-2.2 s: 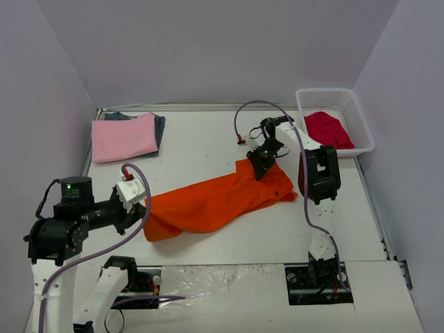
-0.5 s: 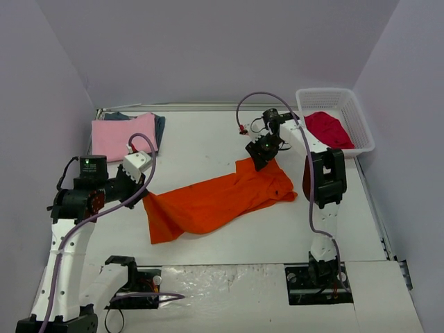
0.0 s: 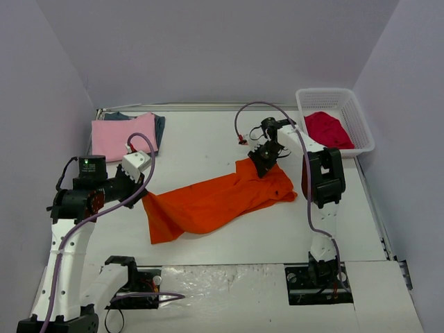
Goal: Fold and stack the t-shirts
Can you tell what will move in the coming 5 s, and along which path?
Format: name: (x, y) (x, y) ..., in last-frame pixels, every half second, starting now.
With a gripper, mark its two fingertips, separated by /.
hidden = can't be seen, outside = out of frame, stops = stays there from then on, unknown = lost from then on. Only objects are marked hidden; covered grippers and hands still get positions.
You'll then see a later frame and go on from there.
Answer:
orange t-shirt: (221, 198) (220, 198) (220, 198) (218, 188) (214, 124) (218, 184) (226, 196) (234, 182) stops
robot's left gripper: (146, 191)/(148, 192) (146, 190)/(147, 191) (144, 189)/(146, 190) (136, 158)/(138, 158) (122, 101)/(124, 102) (91, 147)/(94, 148) (127, 126)/(129, 127) (148, 130)/(167, 141) (138, 128)/(160, 143) (162, 169)/(163, 170) (167, 166)/(168, 166)
robot's right gripper: (259, 177)/(260, 176) (268, 166)/(268, 166) (287, 187)/(287, 186) (295, 153)/(296, 152) (304, 100)/(305, 100) (338, 132)/(340, 131) (314, 119)/(316, 118) (286, 136)/(301, 127) (296, 140)/(302, 136) (269, 142)/(270, 141) (264, 137)/(265, 137)

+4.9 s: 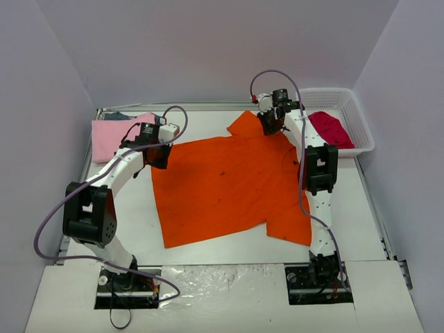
orange t-shirt: (234, 182) (236, 181) (240, 178) (240, 176) (239, 174) (238, 170) stops
robot's left gripper: (166, 165)/(167, 165) (170, 167)/(171, 167) (169, 163)/(171, 163) (176, 159)/(177, 160) (171, 148)/(173, 149) (174, 137)/(175, 137) (170, 134)/(171, 134) (158, 120)/(160, 120) (171, 197)/(171, 198) (171, 202)/(172, 204) (168, 200)/(170, 204)
robot's right gripper: (264, 135)/(265, 134) (265, 141)/(266, 140) (277, 138)/(278, 138) (278, 138)/(279, 138) (278, 137)/(279, 137) (270, 131)/(271, 131) (265, 129)/(266, 129) (274, 118)/(275, 117) (284, 166)/(289, 162) (291, 174)/(297, 170) (291, 176)/(298, 172)

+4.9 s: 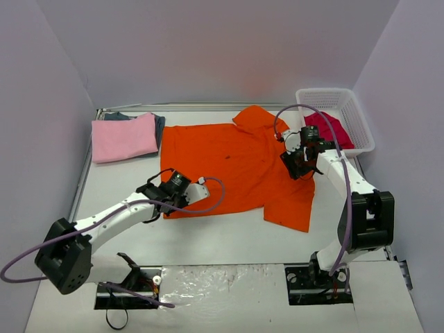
orange t-shirt: (237, 169) (237, 169) (237, 169) (237, 169) (236, 168) (231, 165) (224, 164) stops
robot's left gripper: (169, 200)/(170, 204) (164, 210)/(166, 216) (166, 212)/(168, 219) (166, 212)/(168, 216) (163, 204)/(164, 205) (154, 175)/(155, 177) (141, 177)/(143, 178) stops
robot's right gripper: (291, 176)/(298, 172) (290, 178)/(298, 174) (290, 181)/(298, 176) (290, 183)/(298, 178) (292, 184)/(300, 179) (297, 195)/(303, 187) (281, 213)/(283, 205) (269, 231)/(269, 222) (264, 243)/(263, 234) (264, 239)/(264, 233) (264, 233)/(264, 231)

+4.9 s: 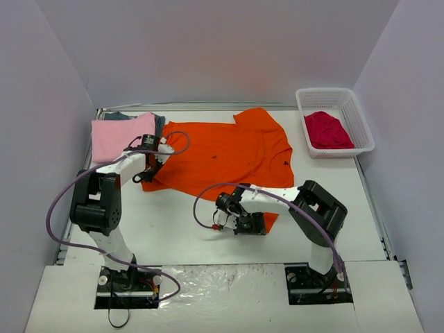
orange t-shirt: (223, 164) (223, 162) (224, 166) (224, 173) (224, 171) (224, 169) stops
robot's left gripper: (143, 179)/(145, 180) (149, 179)/(150, 180) (139, 197)/(140, 199) (139, 210)/(140, 211) (137, 202)/(138, 203) (141, 187)/(142, 188) (145, 182)/(146, 184) (147, 181)/(148, 182) (148, 178)/(150, 181) (142, 166)/(146, 171) (134, 169)/(140, 175)
robot's right gripper: (264, 234)/(264, 232) (286, 199)/(287, 198) (297, 208)/(298, 206) (299, 214)/(300, 212) (295, 196)/(295, 195) (290, 179)/(290, 178) (284, 165)/(285, 163) (281, 163)/(281, 162) (279, 161)/(282, 156) (277, 168)/(279, 166) (264, 183)/(264, 182)

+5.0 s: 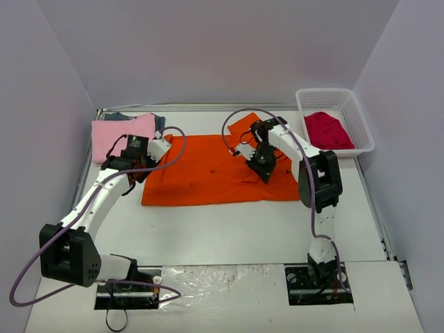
robot's left gripper: (133, 167)/(140, 173) (133, 173)/(140, 178) (134, 175)/(141, 180) (133, 175)/(140, 181) (135, 176)/(142, 182) (135, 177)/(142, 183) (134, 178)/(141, 184) (139, 182)/(145, 188) (143, 204)/(147, 212) (145, 199)/(149, 205) (147, 200)/(148, 202)
robot's right gripper: (265, 183)/(266, 182) (260, 184)/(261, 183) (252, 165)/(252, 164) (256, 166)/(256, 165) (263, 182)/(264, 181) (255, 187)/(256, 186) (247, 171)/(247, 170) (256, 170)/(258, 167) (282, 176)/(287, 172) (288, 178)/(294, 173) (294, 192)/(300, 187)

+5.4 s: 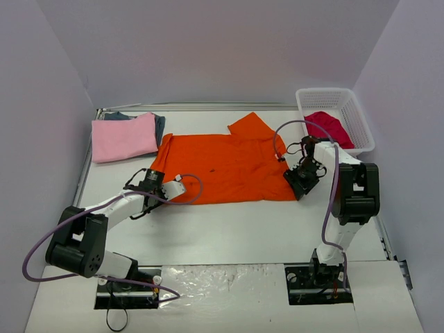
orange t-shirt: (223, 166) (223, 166) (225, 166) (228, 166) (228, 182) (225, 198) stops
robot's left gripper: (147, 200)/(148, 202) (147, 201)/(148, 202) (147, 198)/(147, 199) (141, 186)/(142, 187) (136, 205)/(137, 207) (135, 220)/(138, 227) (139, 189)/(144, 196) (141, 170)/(148, 170) (145, 171)/(152, 169) (146, 167)/(153, 166) (147, 166)/(150, 166)
robot's right gripper: (298, 199)/(304, 194) (298, 202)/(300, 200) (300, 203)/(301, 202) (311, 194)/(312, 193) (317, 205)/(317, 205) (318, 218)/(322, 212) (311, 178)/(316, 172) (279, 162)/(283, 158) (275, 164)/(278, 160) (275, 166)/(278, 162) (275, 169)/(279, 165)

